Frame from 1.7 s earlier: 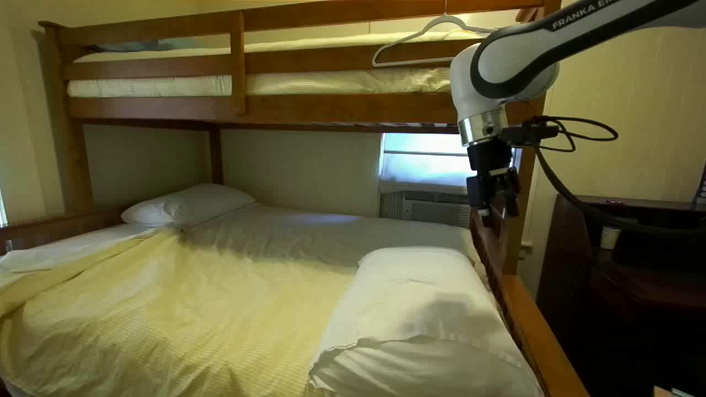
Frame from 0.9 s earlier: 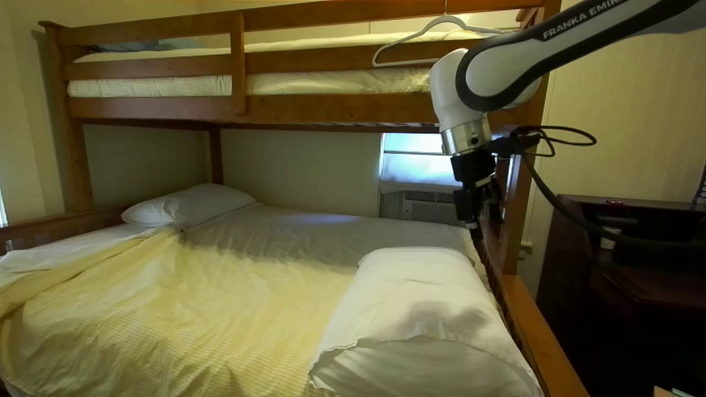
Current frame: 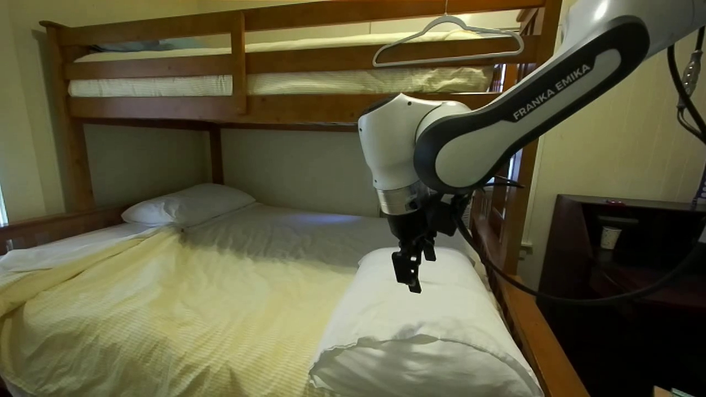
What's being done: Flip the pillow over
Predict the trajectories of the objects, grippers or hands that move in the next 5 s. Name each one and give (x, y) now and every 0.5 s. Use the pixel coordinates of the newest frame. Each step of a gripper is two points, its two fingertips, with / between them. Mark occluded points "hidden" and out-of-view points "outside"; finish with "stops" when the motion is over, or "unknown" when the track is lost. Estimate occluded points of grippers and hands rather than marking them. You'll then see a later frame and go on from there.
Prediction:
gripper: (430, 260)/(415, 289) (417, 275)/(402, 306) (405, 299)/(387, 333) (404, 299)/(386, 332) (401, 302)/(383, 336) (386, 327)/(370, 364) (380, 346)/(373, 373) (381, 350)/(375, 391) (382, 353)/(376, 396) (384, 359)/(382, 379) (385, 362)/(384, 368)

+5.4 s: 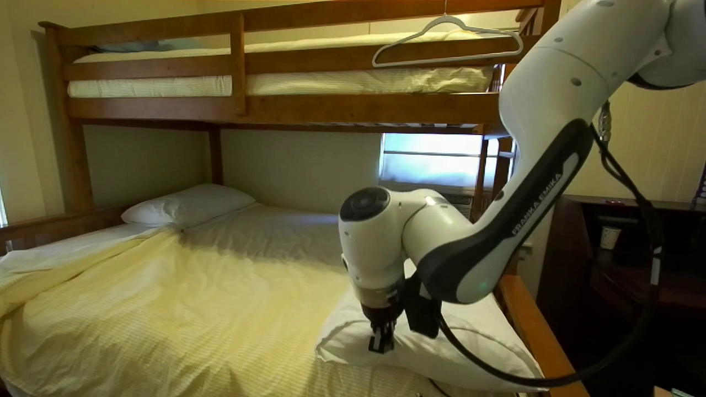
white pillow: (425, 316) (430, 294) (428, 287) (416, 260) (413, 225) (433, 195) (444, 186) (451, 198) (455, 207) (443, 212) (423, 220)
gripper: (388, 340)/(387, 345) (390, 283)/(388, 287) (390, 283)/(389, 287) (367, 223)/(365, 227) (375, 157)/(373, 159) (422, 87)/(420, 88) (447, 60)/(444, 62) (446, 80)/(444, 81) (483, 101)/(480, 102) (477, 107)/(474, 109) (421, 119)/(418, 120)

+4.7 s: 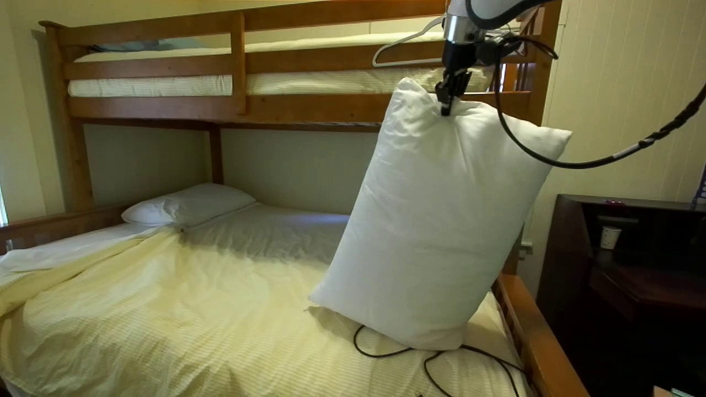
white pillow: (435, 214) (415, 225) (419, 233) (419, 233) (416, 243) (410, 259) (406, 271) stops
gripper: (449, 112)/(447, 114) (415, 129)/(412, 131) (432, 144)/(429, 145) (430, 143)/(428, 145) (431, 135)/(422, 140) (430, 140)/(410, 147) (427, 160)/(407, 166) (420, 181)/(401, 189) (410, 203)/(393, 214) (410, 212)/(393, 225) (403, 251)/(388, 268)

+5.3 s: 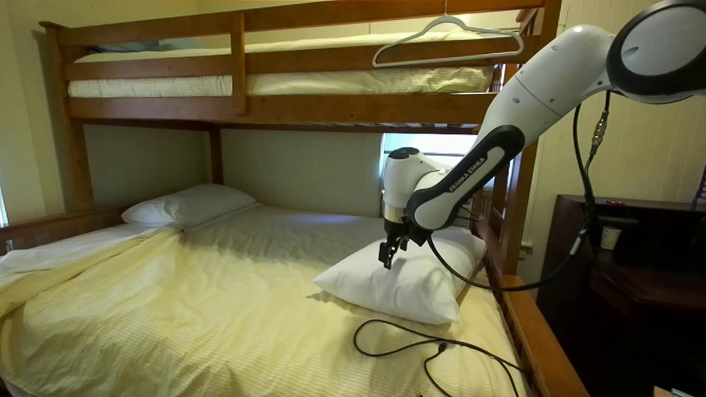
gripper: (403, 250)/(388, 267) (399, 260)/(385, 279) (389, 276)/(380, 295) (385, 286)/(382, 295) (380, 296)/(380, 296) (355, 303)/(354, 305) (364, 274)/(359, 289) (379, 261)/(375, 287) (386, 273)/(384, 290) (385, 283)/(384, 286) (371, 284)/(371, 285)

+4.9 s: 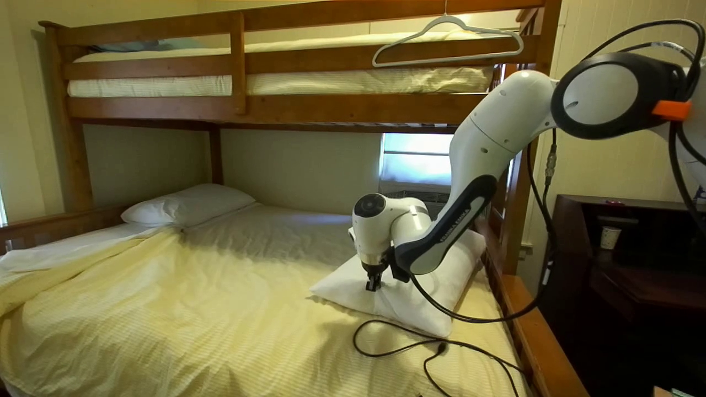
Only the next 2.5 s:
white pillow: (403, 278) (393, 290) (384, 302) (386, 303) (387, 314) (388, 328)
gripper: (378, 284)/(377, 286) (351, 284)/(350, 285) (341, 294)/(340, 295) (354, 288)/(353, 290) (369, 320)/(368, 321) (391, 333)/(389, 336)

